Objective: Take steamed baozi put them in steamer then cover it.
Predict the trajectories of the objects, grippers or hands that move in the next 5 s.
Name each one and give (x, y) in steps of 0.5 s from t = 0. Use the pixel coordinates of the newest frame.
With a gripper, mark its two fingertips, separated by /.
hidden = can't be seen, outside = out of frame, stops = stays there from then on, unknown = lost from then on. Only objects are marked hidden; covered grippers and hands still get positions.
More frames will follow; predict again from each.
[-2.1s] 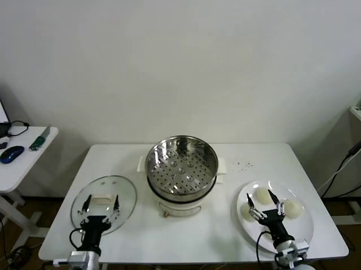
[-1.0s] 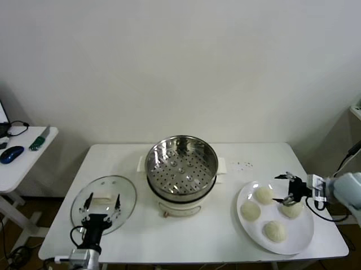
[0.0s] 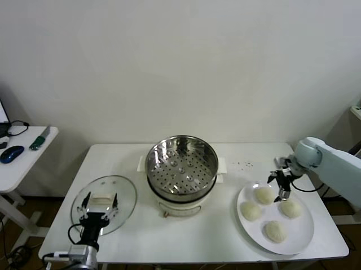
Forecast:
white steamed baozi: (265, 195) (264, 195) (263, 194) (257, 178) (238, 145) (202, 137) (185, 150) (183, 156) stops
robot's left gripper: (90, 191)/(115, 192) (89, 191)/(115, 193) (89, 191)/(115, 193) (90, 193)/(115, 194) (90, 194)/(116, 195) (89, 196)/(115, 197) (89, 197)/(115, 199) (90, 199)/(115, 201) stops
robot's right gripper: (270, 184)/(276, 203) (265, 187)/(272, 206) (264, 190)/(270, 205) (256, 173)/(263, 188) (233, 136)/(247, 147) (195, 136)/(212, 139) (178, 149)/(195, 150) (176, 153)/(196, 154) (178, 143)/(198, 146) (214, 134)/(230, 149) (253, 169)/(264, 189)

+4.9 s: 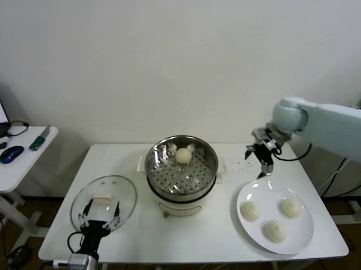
white steamed baozi: (250, 211) (250, 211) (250, 211) (251, 209) (249, 192) (234, 157) (208, 161) (181, 165) (170, 168) (169, 170) (168, 172)
robot's left gripper: (92, 198)/(117, 201) (91, 201)/(116, 204) (91, 204)/(116, 206) (92, 204)/(117, 206) (93, 203)/(119, 206) (103, 200)/(128, 203) (105, 199)/(130, 202) (103, 198)/(128, 201) (103, 200)/(128, 202) (104, 199)/(128, 202) (108, 200)/(132, 203)
robot's right gripper: (248, 161)/(260, 180) (257, 193)/(265, 214) (252, 200)/(258, 221) (250, 203)/(255, 220) (251, 187)/(255, 203) (233, 143)/(236, 159) (193, 136)/(196, 152) (175, 154)/(178, 169) (169, 163)/(173, 180) (174, 159)/(178, 177) (214, 149)/(222, 168)

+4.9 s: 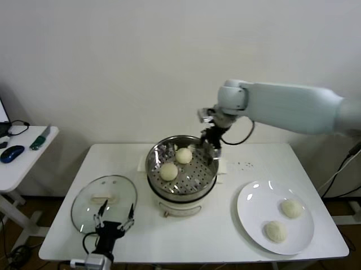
white steamed baozi: (276, 231) (276, 231) (276, 231) (273, 224) (271, 216) (269, 209) (234, 170) (203, 169) (190, 179) (187, 183) (187, 183)
robot's left gripper: (106, 199)/(131, 203) (107, 201)/(132, 205) (107, 203)/(132, 207) (107, 205)/(131, 208) (107, 205)/(132, 209) (108, 206)/(132, 210) (108, 209)/(132, 212) (104, 210)/(129, 213) stops
robot's right gripper: (204, 146)/(210, 165) (250, 177)/(260, 198) (271, 213)/(283, 236) (274, 221)/(286, 245) (272, 223)/(282, 242) (264, 204)/(276, 220) (228, 163)/(246, 172) (194, 165)/(213, 168) (182, 181)/(200, 181) (178, 183)/(200, 183) (184, 159)/(206, 164)

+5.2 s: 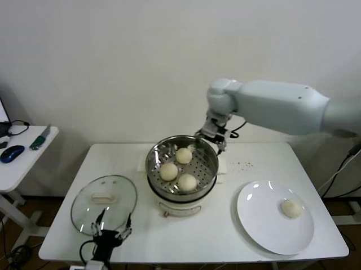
white steamed baozi: (292, 208) (292, 208) (292, 208) (292, 208) (292, 208) (287, 199) (265, 173) (227, 142) (199, 152) (199, 164) (199, 167)
robot's left gripper: (104, 208)/(129, 212) (106, 207)/(131, 210) (105, 206)/(130, 210) (105, 207)/(129, 210) (105, 208)/(129, 211) (106, 208)/(130, 212) (109, 207)/(133, 211) (114, 204)/(138, 208) (109, 201)/(134, 205) stops
robot's right gripper: (199, 146)/(218, 156) (251, 154)/(262, 173) (282, 184)/(291, 205) (291, 197)/(299, 218) (291, 201)/(298, 219) (289, 198)/(296, 215) (271, 165)/(275, 180) (230, 135)/(233, 150) (203, 144)/(206, 159) (201, 158)/(205, 173) (199, 153)/(204, 170)

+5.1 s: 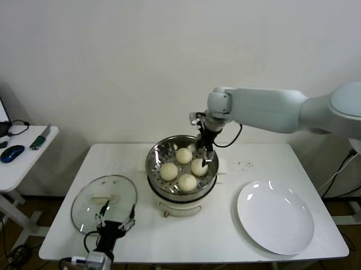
glass lid with white handle: (104, 205) (104, 205) (104, 205) (104, 205) (104, 205) (104, 205) (104, 205) (104, 205) (103, 204) (97, 199) (88, 185)
robot's left gripper: (109, 200)/(133, 203) (107, 197)/(131, 200) (101, 192)/(127, 195) (96, 183)/(121, 191) (98, 182)/(108, 198) (98, 186)/(100, 202) (98, 179)/(101, 194) (98, 176)/(101, 189) (100, 182)/(102, 186) (96, 179)/(96, 181) (82, 164)/(83, 165)
robot's right gripper: (200, 150)/(205, 168) (203, 135)/(203, 155) (219, 129)/(208, 147) (240, 133)/(223, 145) (263, 157)/(244, 162) (272, 170)/(252, 174) (274, 175)/(254, 179) (272, 179)/(252, 182) (271, 180)/(251, 183) (273, 178)/(253, 182) (275, 173)/(255, 178)

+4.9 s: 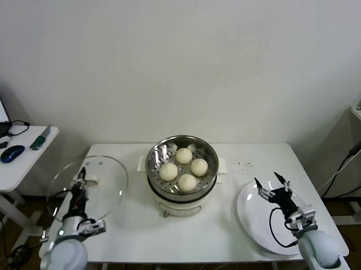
glass lid with white handle: (87, 190) (90, 168) (133, 159) (169, 159) (176, 162) (183, 164) stops
robot's left gripper: (85, 169)/(86, 170) (83, 145)/(84, 146) (125, 134)/(126, 136) (162, 134)/(162, 136) (178, 138)/(178, 140) (181, 139)/(181, 141) (179, 142)/(179, 143) (179, 141)/(179, 143) (179, 142)/(179, 144) (174, 138)/(176, 150) (161, 139)/(168, 156)
robot's right gripper: (275, 174)/(255, 179) (274, 169)/(254, 174) (273, 167)/(254, 173) (277, 169)/(257, 174) (279, 170)/(259, 176) (278, 171)/(258, 176) (277, 171)/(257, 177) (280, 171)/(260, 177) stops

